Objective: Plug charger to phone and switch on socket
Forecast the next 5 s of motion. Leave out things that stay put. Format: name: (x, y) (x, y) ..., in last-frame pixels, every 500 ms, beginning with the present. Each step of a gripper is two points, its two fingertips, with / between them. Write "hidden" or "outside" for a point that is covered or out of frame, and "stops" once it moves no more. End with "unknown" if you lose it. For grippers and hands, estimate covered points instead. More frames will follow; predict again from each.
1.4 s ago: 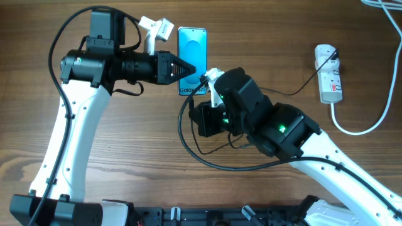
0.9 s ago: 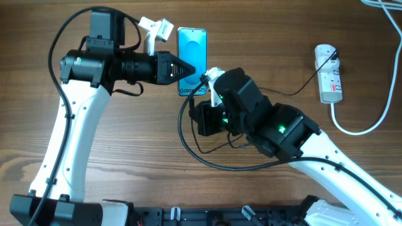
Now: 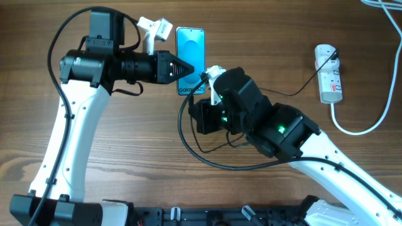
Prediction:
blue-screen Galaxy phone: (190, 61) (189, 62) (188, 64) (184, 68) (189, 80) (198, 87) (200, 92) (198, 94) (196, 96) stops
black charger cable plug: (191, 102) (190, 103) (188, 104) (185, 107) (188, 113) (195, 117) (196, 118) (194, 121) (194, 123) stops
robot's left gripper: (192, 69)/(192, 69) (189, 70)/(189, 70) (188, 70)/(188, 70) (186, 74)/(186, 74) (185, 85)/(185, 85) (202, 94)/(202, 94) (201, 99)/(201, 99) (199, 100)/(200, 100) (190, 101)/(198, 100) (184, 105)/(194, 103) (137, 80)/(166, 71)
robot's right gripper: (191, 109)/(191, 109) (189, 109)/(190, 109) (187, 104)/(190, 104) (189, 109)/(218, 105) (198, 112)/(229, 111) (196, 116)/(227, 115) (196, 117)/(227, 115) (195, 118)/(226, 117) (196, 119)/(227, 118) (208, 125)/(241, 125) (265, 96)/(298, 107)

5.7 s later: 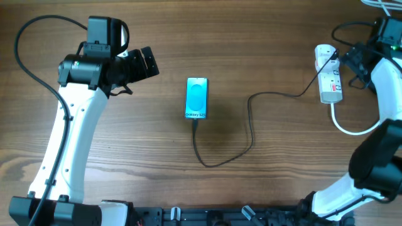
robot's right gripper: (354, 61)/(378, 83) (351, 65)/(375, 84) (341, 69)/(365, 87) (339, 71)/(363, 89) (338, 71)/(361, 88) (337, 71)/(360, 89) (336, 72)/(358, 90) (348, 78)/(372, 99) (360, 75)/(389, 101) (350, 102)/(379, 127) (346, 107)/(374, 132)

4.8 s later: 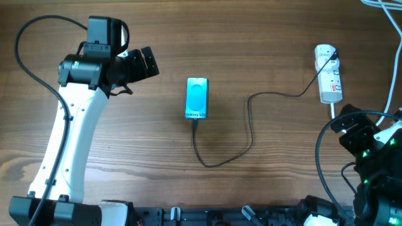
robot's right gripper: (347, 106)/(374, 131) (329, 104)/(361, 120) (295, 110)/(330, 107) (287, 113)/(320, 108) (285, 115)/(319, 109) (287, 116)/(321, 113) stops

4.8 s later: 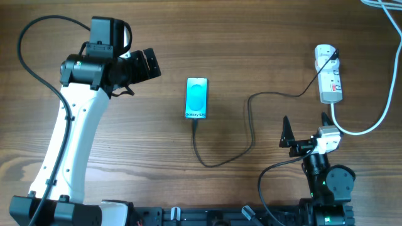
robot's left gripper: (124, 76)/(156, 65) (125, 79)/(156, 68) (130, 95)/(160, 91) (130, 102)/(160, 106) (121, 110)/(152, 113) (115, 121)/(145, 120) (113, 122)/(144, 121) (109, 117)/(142, 118) (105, 120)/(138, 119) stops

